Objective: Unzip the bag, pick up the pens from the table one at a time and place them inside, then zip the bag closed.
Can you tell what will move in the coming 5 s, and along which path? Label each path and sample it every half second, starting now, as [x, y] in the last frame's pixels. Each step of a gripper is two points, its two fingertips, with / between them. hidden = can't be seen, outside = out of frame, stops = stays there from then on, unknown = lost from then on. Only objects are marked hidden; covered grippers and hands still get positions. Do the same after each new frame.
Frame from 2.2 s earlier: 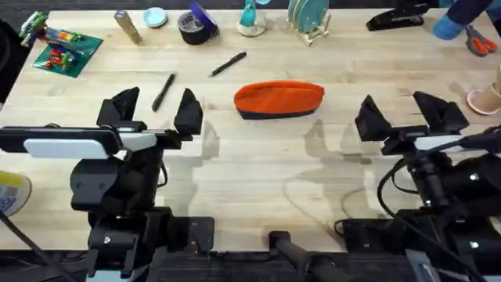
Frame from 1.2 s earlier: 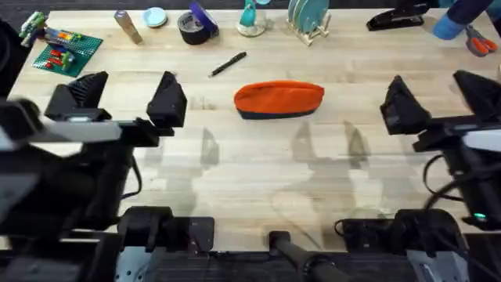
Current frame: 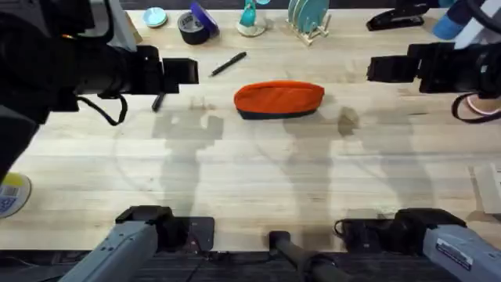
robot's left gripper: [139, 75]/[184, 74] [160, 40]/[203, 53] [222, 44]/[242, 75] [244, 63]/[252, 91] [245, 77]/[251, 98] [248, 86]/[249, 86] stops
robot's right gripper: [373, 70]/[416, 70] [373, 69]/[416, 69] [373, 69]/[416, 69] [373, 69]/[416, 69] [373, 69]/[416, 69] [373, 69]/[416, 69] [373, 68]/[416, 70] [372, 57]/[408, 71] [370, 58]/[408, 76] [360, 63]/[397, 80] [358, 56]/[394, 72]

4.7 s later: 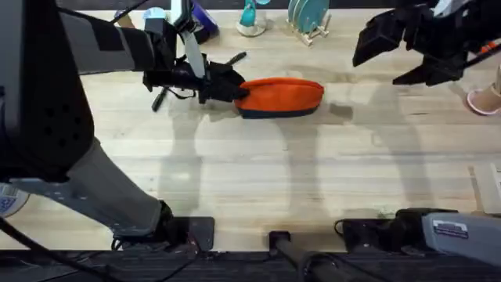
robot's right gripper: [358, 62]/[395, 79] [358, 56]/[391, 74] [349, 63]/[373, 82] [342, 55]/[364, 71] [342, 55]/[363, 71] [334, 64]/[353, 82] [328, 68]/[345, 87] [321, 68]/[338, 88] [312, 75]/[329, 95] [308, 76]/[325, 96] [307, 76]/[320, 92]

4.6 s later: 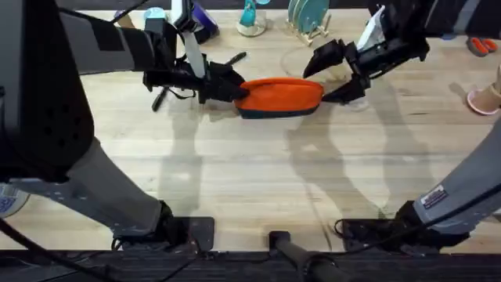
robot's right gripper: [307, 75]/[323, 96] [308, 77]/[319, 92] [314, 84]/[316, 86] [315, 85]/[315, 85] [316, 83]/[316, 83] [317, 74]/[317, 74] [317, 69]/[317, 69] [302, 58]/[302, 58] [289, 61]/[289, 61] [270, 68]/[270, 68] [254, 71]/[254, 71]

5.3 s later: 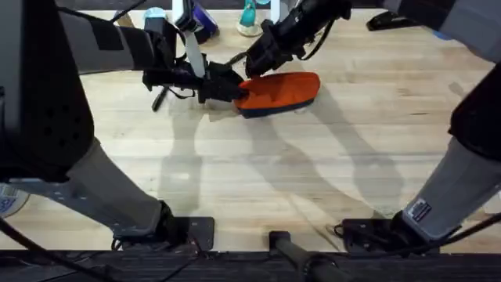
robot's left gripper: [247, 87]/[247, 87] [247, 87]/[247, 87] [247, 87]/[247, 87] [247, 87]/[247, 87] [247, 87]/[247, 87] [247, 87]/[247, 87] [247, 87]/[247, 87] [244, 80]/[248, 95] [238, 78]/[246, 103] [228, 44]/[241, 75] [209, 48]/[230, 81]
robot's right gripper: [249, 74]/[249, 74] [243, 76]/[243, 76] [239, 80]/[239, 80] [238, 80]/[238, 80] [238, 80]/[238, 80] [214, 85]/[242, 83] [227, 69]/[256, 69] [254, 44]/[285, 47] [275, 33]/[305, 39] [302, 40]/[338, 38] [336, 42]/[336, 42]

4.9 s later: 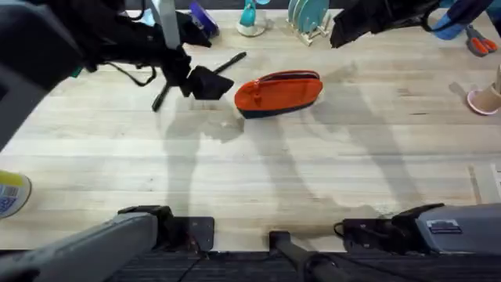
robot's left gripper: [212, 46]/[232, 78] [201, 62]/[226, 100] [198, 65]/[224, 107] stops
robot's right gripper: [334, 41]/[335, 41] [338, 41]/[338, 41] [340, 41]/[340, 41] [340, 41]/[340, 41] [331, 50]/[331, 50] [322, 56]/[322, 56] [312, 64]/[312, 64] [309, 71]/[309, 71] [307, 76]/[307, 76] [303, 83]/[303, 83] [301, 87]/[301, 87]

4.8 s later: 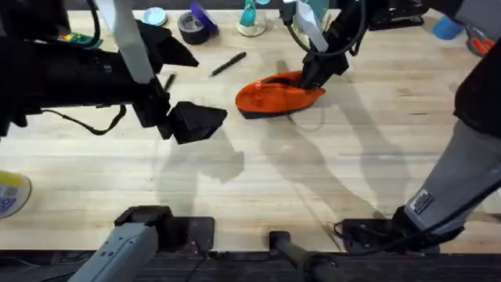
robot's left gripper: [198, 65]/[224, 107] [198, 65]/[224, 107] [198, 65]/[224, 107] [198, 65]/[224, 107] [198, 64]/[224, 106] [198, 64]/[224, 106] [189, 65]/[219, 101] [168, 64]/[206, 90] [139, 47]/[185, 70] [128, 52]/[170, 66] [138, 61]/[172, 71]
robot's right gripper: [302, 86]/[302, 86] [301, 87]/[301, 86] [304, 101]/[299, 75] [303, 101]/[299, 75] [313, 83]/[314, 51] [326, 71]/[333, 32] [344, 54]/[366, 9] [358, 62]/[392, 24] [360, 68]/[393, 32] stops

